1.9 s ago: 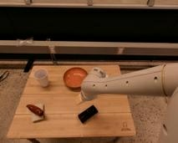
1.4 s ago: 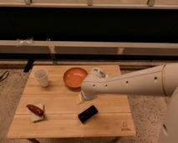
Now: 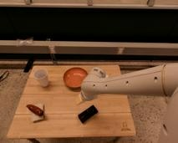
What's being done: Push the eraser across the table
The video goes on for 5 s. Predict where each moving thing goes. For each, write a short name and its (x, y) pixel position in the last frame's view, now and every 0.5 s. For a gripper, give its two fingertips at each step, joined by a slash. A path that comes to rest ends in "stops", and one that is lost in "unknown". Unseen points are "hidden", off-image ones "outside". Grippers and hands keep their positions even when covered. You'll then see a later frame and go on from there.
black rectangular eraser: (88, 114) (88, 114) (88, 114) (88, 114) (88, 114) (88, 114) (87, 113) (86, 112) (86, 109) (86, 107) (85, 106)
robot's right gripper: (77, 103)/(95, 96) (81, 103)/(99, 98) (82, 115)/(102, 109) (86, 125)/(106, 119) (89, 128)/(108, 121) (90, 124)/(108, 118) (89, 121)/(107, 115) (85, 118)/(103, 111) (83, 117)/(100, 109) (83, 113)/(99, 106) (82, 110)/(99, 103)

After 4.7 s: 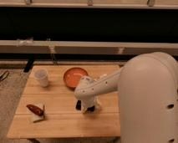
robot's right gripper: (82, 111)/(99, 104) (82, 110)/(99, 103) (82, 110)/(99, 103) (82, 110)/(99, 103) (82, 107)/(100, 103) (83, 100)/(101, 100) (85, 104)/(103, 104) (92, 108)/(110, 109) (97, 107)/(116, 108) (99, 107)/(117, 108) (99, 107)/(117, 108)

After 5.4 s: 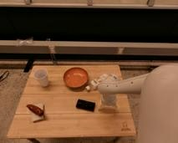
black rectangular eraser: (85, 105) (82, 106) (79, 106) (75, 107) (70, 108) (66, 108) (62, 108) (59, 108) stops
robot's right gripper: (99, 107)/(117, 108) (95, 105)/(113, 104) (90, 103)/(108, 102) (86, 106)/(104, 103) (81, 109)/(98, 105) (76, 110)/(94, 105) (72, 109)/(90, 104) (68, 108)/(85, 103) (69, 111)/(86, 105) (65, 117)/(83, 109) (62, 118)/(79, 109)

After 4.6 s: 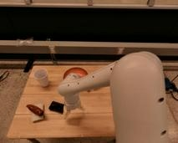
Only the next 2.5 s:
black rectangular eraser: (58, 108) (59, 108) (59, 107) (59, 105) (59, 103) (59, 102)
robot's right gripper: (64, 118)/(82, 109) (61, 118)/(78, 108) (58, 116)/(74, 106) (59, 113)/(75, 103) (59, 109)/(76, 101) (59, 107)/(75, 99)

